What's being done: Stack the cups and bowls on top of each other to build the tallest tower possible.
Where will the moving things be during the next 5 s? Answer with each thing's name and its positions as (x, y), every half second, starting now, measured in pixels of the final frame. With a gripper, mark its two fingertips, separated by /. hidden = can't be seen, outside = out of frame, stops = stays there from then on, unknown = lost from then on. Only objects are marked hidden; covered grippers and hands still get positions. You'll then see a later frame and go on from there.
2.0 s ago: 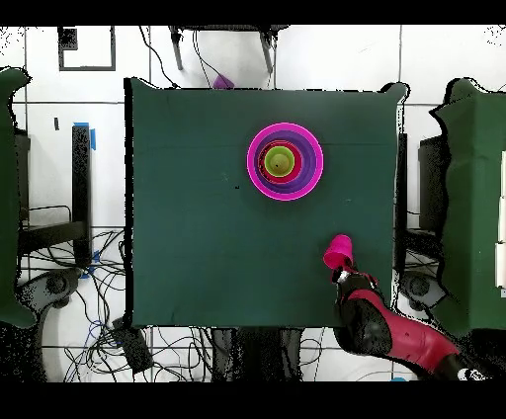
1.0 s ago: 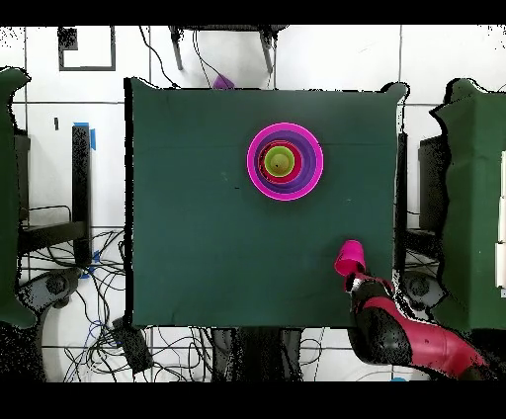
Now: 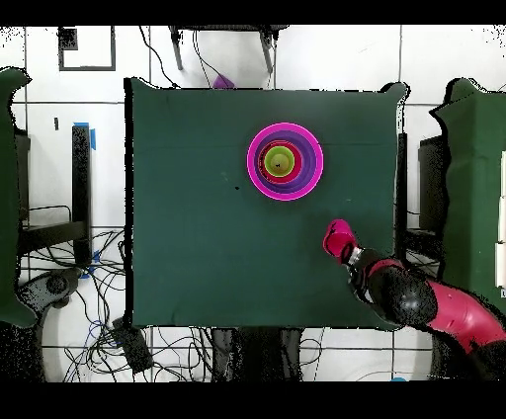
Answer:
pink plastic cup: (339, 239) (335, 238) (343, 224) (341, 203) (331, 183) (323, 168) (309, 164) (300, 169) (303, 172) (306, 174) (307, 174)
gripper: (352, 245)/(352, 245) (347, 243)/(347, 243) (355, 238)/(355, 238) (358, 210)/(358, 210) (347, 187)/(347, 187) (341, 173)/(341, 173) (323, 168)/(323, 168) (314, 172)/(314, 172) (318, 177)/(318, 177) (321, 180)/(321, 180) (325, 178)/(325, 178)

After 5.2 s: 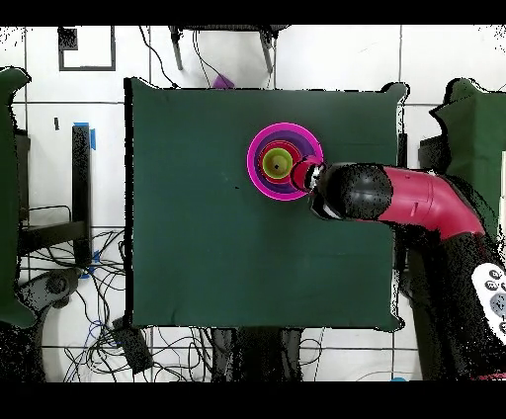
pink plastic cup: (307, 174) (293, 171) (281, 171) (285, 173) (287, 175) (286, 176) (285, 176) (280, 168) (278, 162) stops
gripper: (323, 177)/(323, 177) (310, 174)/(310, 174) (299, 174)/(299, 174) (306, 176)/(306, 176) (305, 179)/(305, 179) (303, 181)/(303, 181) (301, 181)/(301, 181) (290, 178)/(306, 183) (289, 178)/(305, 182) (294, 181)/(310, 186) (305, 202)/(321, 207)

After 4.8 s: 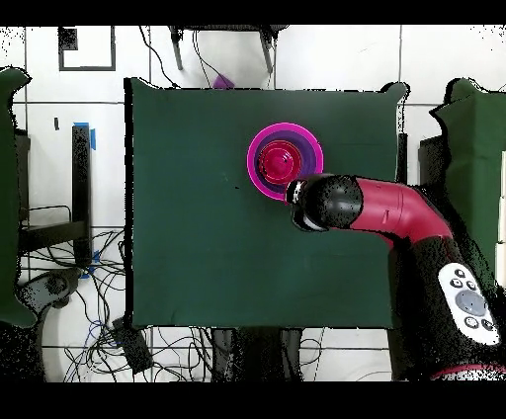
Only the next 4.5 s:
gripper: (300, 193)/(316, 197) (313, 212)/(329, 218) (337, 232)/(351, 238) (351, 244)/(365, 249) (335, 246)/(349, 249) (332, 245)/(346, 248) (334, 241)/(348, 245) (336, 239)/(350, 242) (336, 240)/(350, 243) (339, 258)/(353, 261)

